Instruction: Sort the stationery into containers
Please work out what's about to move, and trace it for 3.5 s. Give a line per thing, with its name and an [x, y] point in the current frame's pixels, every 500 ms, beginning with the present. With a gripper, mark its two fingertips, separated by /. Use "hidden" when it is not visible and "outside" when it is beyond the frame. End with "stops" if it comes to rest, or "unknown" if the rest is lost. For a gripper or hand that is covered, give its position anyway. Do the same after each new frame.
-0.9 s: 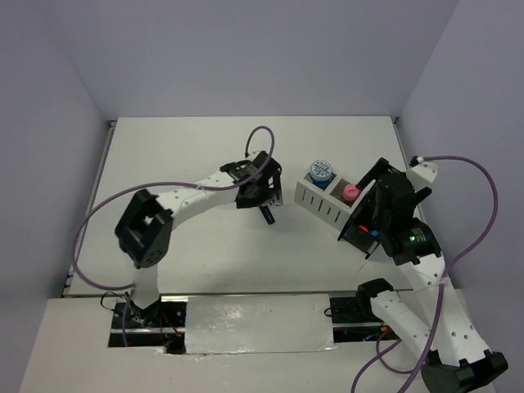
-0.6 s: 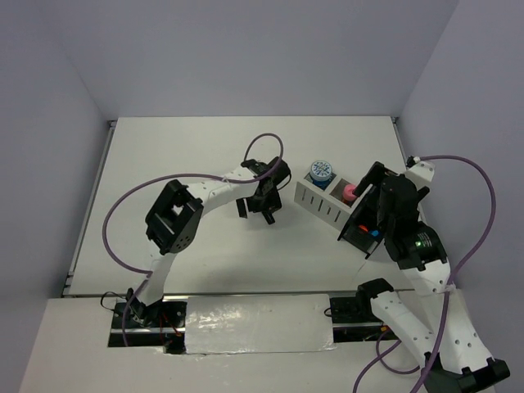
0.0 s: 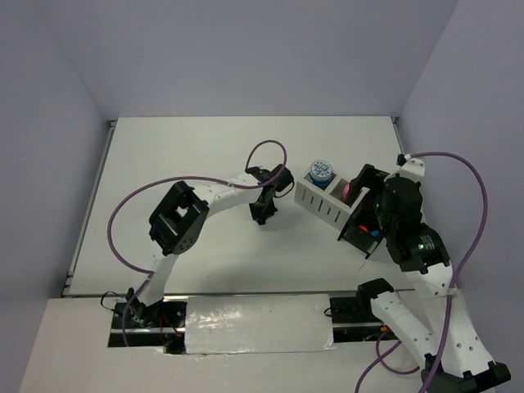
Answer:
black highlighter with pink cap: [265, 212] [273, 203] [278, 205] [327, 189] hidden hidden [365, 219] [365, 219]
robot's left gripper: [259, 220]/[264, 219] [262, 223]/[269, 224] [275, 211]/[281, 214] [246, 205]/[271, 214] [231, 219]/[255, 229] [225, 219]/[249, 227] [187, 200]/[215, 199] [141, 182]/[175, 176]
robot's right gripper: [352, 181]/[382, 191] [312, 177]/[337, 182] [272, 189]/[285, 191] [314, 180]/[319, 181] [388, 191]/[393, 194] [382, 192]/[387, 195] [369, 191]/[396, 205] [377, 174]/[411, 182]

